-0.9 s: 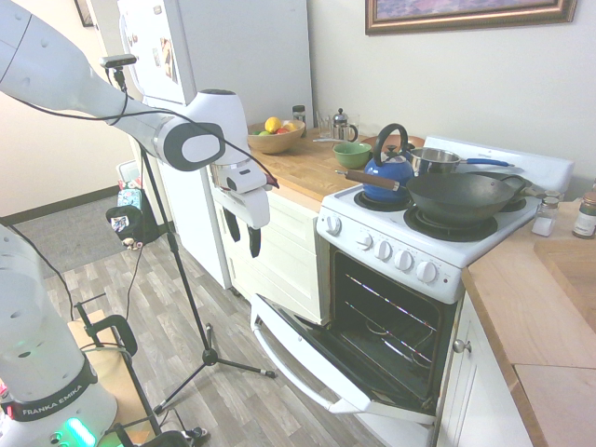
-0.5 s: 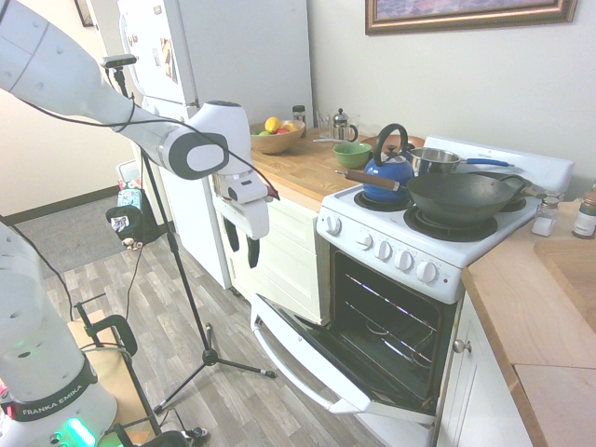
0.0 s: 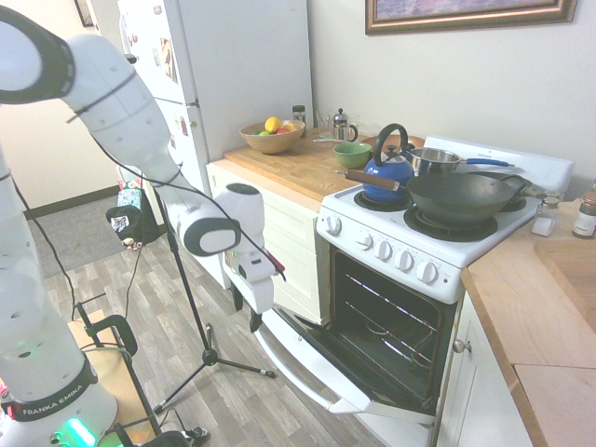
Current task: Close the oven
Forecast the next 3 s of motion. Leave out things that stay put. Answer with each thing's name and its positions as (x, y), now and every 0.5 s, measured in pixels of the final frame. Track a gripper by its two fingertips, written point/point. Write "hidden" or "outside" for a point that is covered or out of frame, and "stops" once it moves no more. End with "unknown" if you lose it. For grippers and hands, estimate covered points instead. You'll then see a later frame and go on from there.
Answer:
white oven door: (343, 369) (343, 369) (346, 366) (355, 356) (364, 349) (370, 344) (376, 339)
gripper: (254, 323)/(240, 303) (277, 358)/(263, 338) (294, 361)/(279, 343) (309, 317)/(291, 304) (325, 320)/(308, 307) (346, 300)/(328, 289) (340, 280)/(322, 270)

